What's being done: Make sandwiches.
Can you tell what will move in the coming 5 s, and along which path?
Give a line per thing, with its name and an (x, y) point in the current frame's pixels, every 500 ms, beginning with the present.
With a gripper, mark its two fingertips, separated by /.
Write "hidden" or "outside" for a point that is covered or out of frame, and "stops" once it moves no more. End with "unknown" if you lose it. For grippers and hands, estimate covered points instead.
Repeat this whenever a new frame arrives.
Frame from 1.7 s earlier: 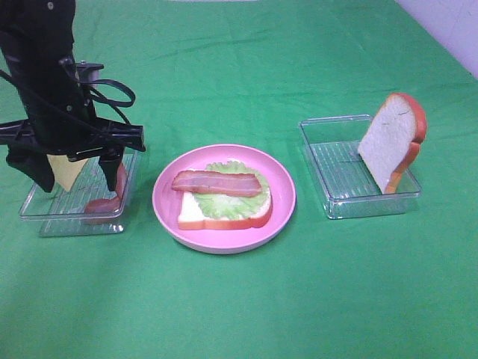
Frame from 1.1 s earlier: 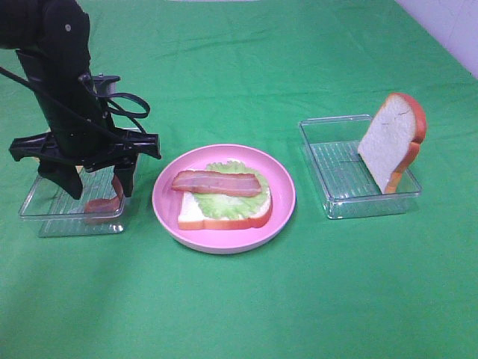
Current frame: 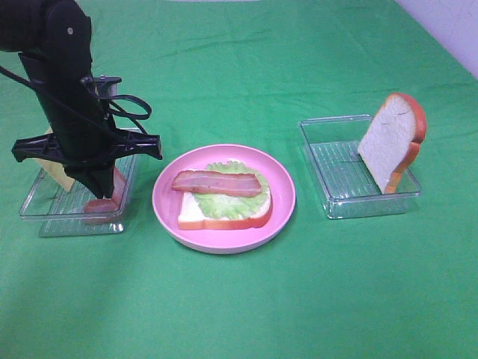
bacon strip: (110, 194) (124, 165) (137, 136) (210, 84) (267, 114) (268, 171) (242, 185) (228, 182) (225, 183) stops
left gripper: (100, 198)/(109, 198) (115, 165)/(123, 165) (129, 132)/(137, 132) (192, 83)/(201, 80) (251, 111)/(259, 105) (240, 167)/(249, 163) (201, 181)/(209, 180) (181, 166)/(196, 166) (157, 130)/(193, 132) (116, 107)/(165, 108) (56, 99)/(109, 96)

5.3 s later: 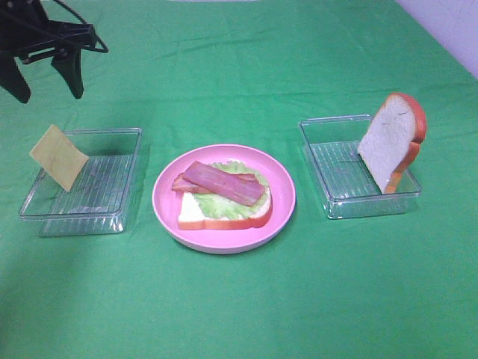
yellow cheese slice: (59, 157) (59, 157) (59, 157) (59, 157) (59, 157) (59, 157) (61, 158) (61, 158) (62, 156) (64, 139) (67, 122)
left gripper: (25, 102)/(78, 98) (6, 124)/(55, 120) (3, 135)/(53, 134) (14, 142)/(58, 140) (25, 150)/(62, 147) (34, 147)/(52, 146) (38, 147)/(46, 147) (39, 147)/(46, 146) (40, 144)/(48, 143) (47, 127)/(55, 126) (54, 109)/(62, 108)

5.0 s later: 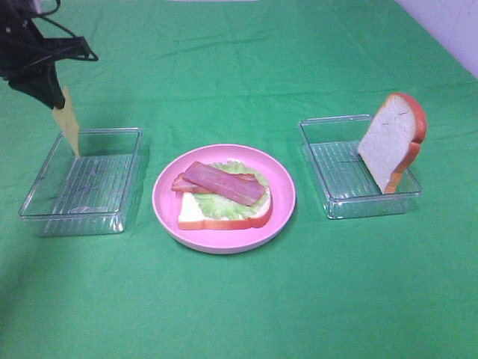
yellow cheese slice: (67, 122) (157, 139) (247, 156) (240, 175) (235, 182) (232, 185) (229, 188) stops
left gripper: (54, 109)/(62, 108) (144, 127)/(152, 125) (234, 145)/(243, 143) (221, 162)/(230, 161) (188, 143)/(208, 145) (149, 115)/(184, 120) (116, 91)/(164, 98) outside outside outside outside

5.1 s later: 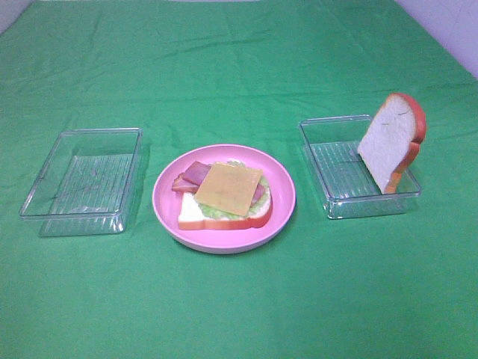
white bread slice: (392, 142) (392, 142) (392, 142) (392, 142) (392, 142) (392, 142) (387, 135) (367, 94) (290, 111) (246, 140) (208, 167)
right gripper: outside outside (388, 75)/(451, 59) (398, 75)/(452, 78) (396, 93)/(442, 98) (386, 119)/(427, 119) (393, 118)/(413, 116) (381, 76)/(400, 79) (312, 94)/(328, 107) (269, 124)/(284, 137) (231, 151)/(245, 165)

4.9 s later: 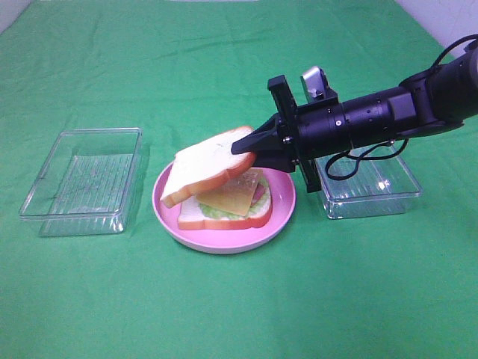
white bread slice: (208, 165) (204, 175) (205, 181) (210, 186) (214, 190) stops
right gripper: (232, 150)/(246, 164) (225, 159)/(240, 173) (234, 157)/(256, 171) (249, 149)/(283, 165) (265, 141)/(311, 158) outside outside outside outside outside outside

